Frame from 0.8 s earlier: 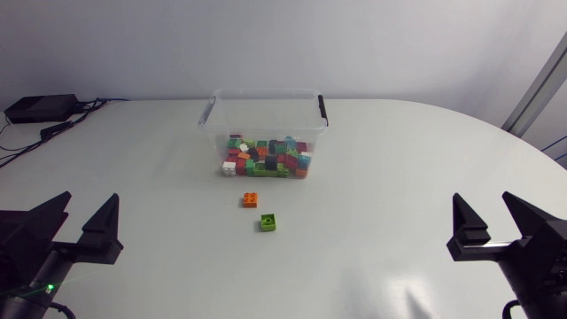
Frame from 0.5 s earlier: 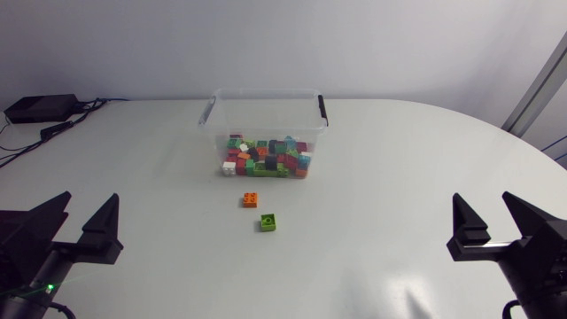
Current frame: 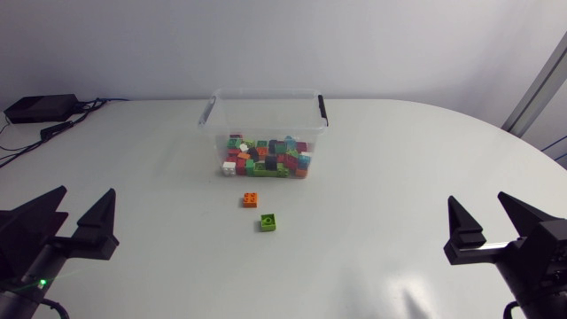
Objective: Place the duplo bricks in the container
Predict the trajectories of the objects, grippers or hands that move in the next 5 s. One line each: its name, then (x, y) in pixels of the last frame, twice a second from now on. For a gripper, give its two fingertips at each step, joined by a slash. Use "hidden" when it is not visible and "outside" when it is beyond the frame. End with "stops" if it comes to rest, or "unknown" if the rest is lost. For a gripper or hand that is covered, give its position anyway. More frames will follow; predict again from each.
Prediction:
orange duplo brick: (250, 200) (250, 200) (250, 200) (250, 200) (250, 200) (246, 196) (221, 179) (197, 163) (196, 118) (212, 81) (235, 124)
green duplo brick: (268, 222) (268, 222) (268, 222) (268, 222) (268, 222) (267, 223) (267, 224) (267, 225) hidden (305, 141) (311, 83)
robot's left gripper: (70, 191)/(121, 195) (121, 158)/(161, 166) (173, 181)/(198, 200) (219, 204)/(226, 232) (241, 194)/(242, 217) (257, 197)/(257, 211) (235, 215)/(232, 226) (204, 170)/(202, 184) (205, 118)/(208, 130) (210, 73)/(219, 81) (220, 60)/(244, 69)
robot's right gripper: (442, 200)/(494, 197) (434, 163)/(483, 158) (395, 182)/(433, 177) (357, 224)/(378, 202) (329, 267)/(336, 230) (298, 251)/(303, 217) (274, 244)/(277, 213) (269, 245)/(269, 221) (268, 241)/(268, 229) (291, 169)/(294, 157) (303, 98)/(310, 86)

